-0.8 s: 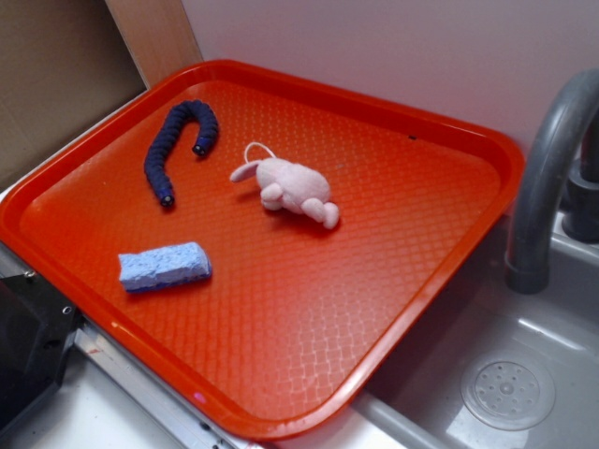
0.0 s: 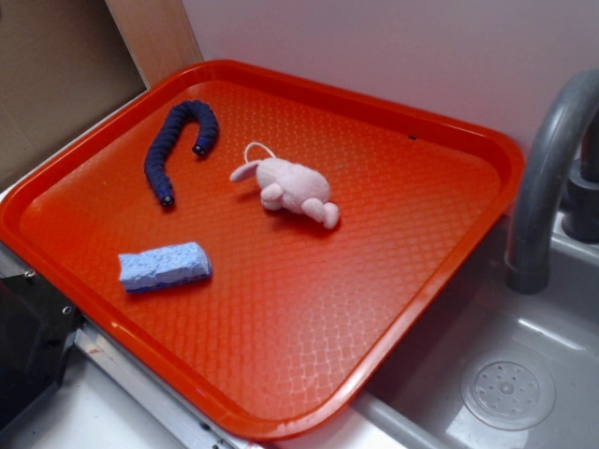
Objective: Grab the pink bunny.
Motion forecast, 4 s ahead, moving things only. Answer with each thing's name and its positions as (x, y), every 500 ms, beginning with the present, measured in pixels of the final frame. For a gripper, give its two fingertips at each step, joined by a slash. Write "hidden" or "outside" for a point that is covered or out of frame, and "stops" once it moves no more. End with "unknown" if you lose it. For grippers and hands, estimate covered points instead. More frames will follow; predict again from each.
pink plush bunny: (289, 188) (289, 188) (289, 188) (290, 188) (292, 189) (295, 190) (299, 188) (244, 91) (120, 13)
robot's right gripper: outside/(8, 10) outside/(136, 32) (254, 42)/(222, 91) (285, 89)/(245, 133) (300, 132)/(253, 175) (307, 161)/(258, 204) (305, 181)/(272, 213) (247, 107)/(230, 137) (136, 3)/(141, 22)

